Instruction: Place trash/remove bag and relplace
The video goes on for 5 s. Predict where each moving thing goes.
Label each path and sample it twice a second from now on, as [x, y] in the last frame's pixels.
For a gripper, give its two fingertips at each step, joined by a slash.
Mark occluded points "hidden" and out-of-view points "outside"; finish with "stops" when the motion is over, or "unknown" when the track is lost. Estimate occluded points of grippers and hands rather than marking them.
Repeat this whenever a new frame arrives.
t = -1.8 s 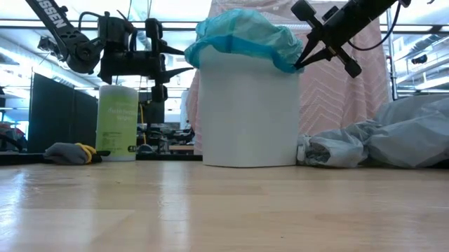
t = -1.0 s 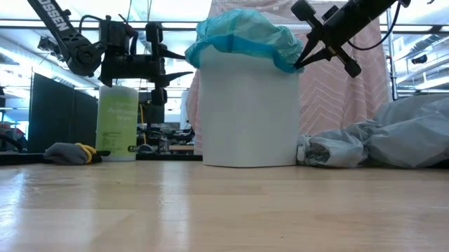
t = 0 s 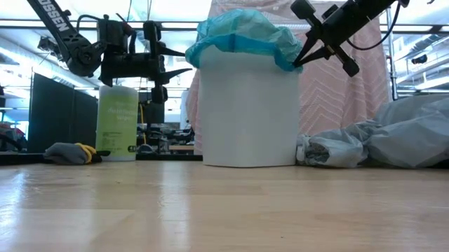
teal trash bag: [246, 63] [246, 63] [246, 62] [246, 62] [245, 60] [245, 57] [245, 54] [245, 51] [245, 47] [245, 44] [246, 42]
robot's left gripper: [192, 67]/[191, 55] [192, 72]/[191, 60] [194, 67]/[193, 54] [196, 66]/[196, 64] [194, 57]/[194, 57] [191, 47]/[191, 47] [190, 43]/[190, 43] [184, 35]/[184, 35] [190, 18]/[190, 18] [196, 4]/[196, 4] [198, 7]/[198, 7]
robot's right gripper: [293, 66]/[293, 66] [293, 66]/[293, 66] [293, 67]/[293, 67] [292, 66]/[292, 66] [290, 63]/[290, 63] [290, 50]/[290, 50] [295, 44]/[295, 44] [308, 31]/[308, 31] [295, 15]/[295, 15] outside [296, 7]/[296, 7]

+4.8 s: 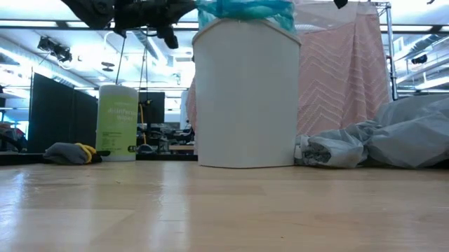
robot's left gripper: [198, 2]/[198, 2] [198, 7]/[198, 7] [198, 7]/[198, 7] [198, 7]/[198, 7] [199, 8]/[199, 8] [200, 16]/[200, 16] [203, 9]/[203, 9] outside outside stops
robot's right gripper: outside [301, 2]/[303, 4] [290, 9]/[296, 17] [290, 4]/[290, 5] outside outside outside outside outside outside outside

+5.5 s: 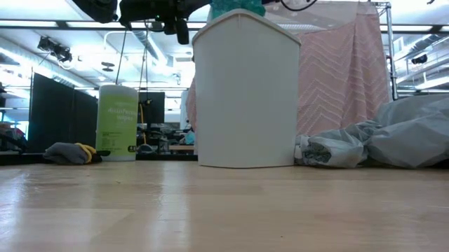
robot's right gripper: [216, 3]/[216, 3] [213, 11]/[213, 11] [224, 0]/[224, 0] [218, 0]/[218, 0] [216, 0]/[216, 0] [210, 6]/[210, 6] [205, 16]/[205, 16] [212, 6]/[212, 6] [214, 3]/[214, 3] outside [220, 0]/[220, 0]

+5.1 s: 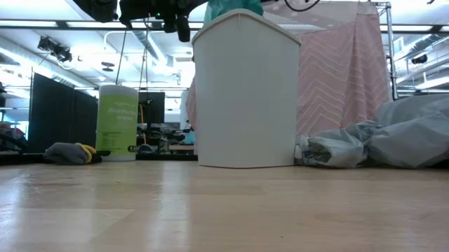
robot's right gripper: outside [213, 4]/[213, 4] [211, 5]/[211, 5] [198, 20]/[198, 20] [197, 26]/[197, 26] [198, 26]/[198, 26] [210, 4]/[210, 4] [215, 0]/[215, 0] [217, 4]/[217, 4] [217, 7]/[217, 7] [217, 8]/[217, 8]

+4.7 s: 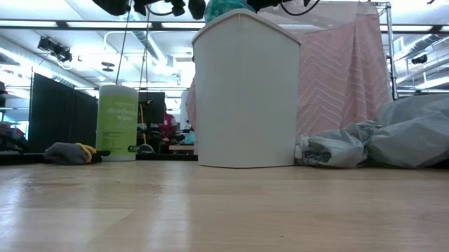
robot's right gripper: [217, 7]/[217, 7] [217, 9]/[217, 9] [217, 15]/[217, 15] [220, 5]/[220, 5] outside outside outside outside outside outside outside

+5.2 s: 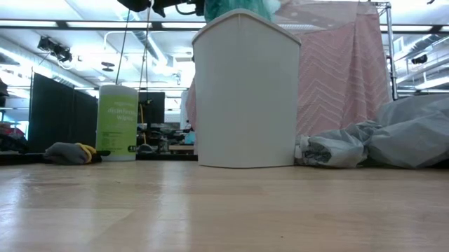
teal trash bag: [238, 31] [238, 24] [238, 14] [232, 6] [207, 4] [188, 3] [180, 2] [161, 2] [132, 11] [138, 87] [119, 105]
robot's left gripper: outside outside outside outside outside outside outside outside outside outside [132, 2]/[132, 2]

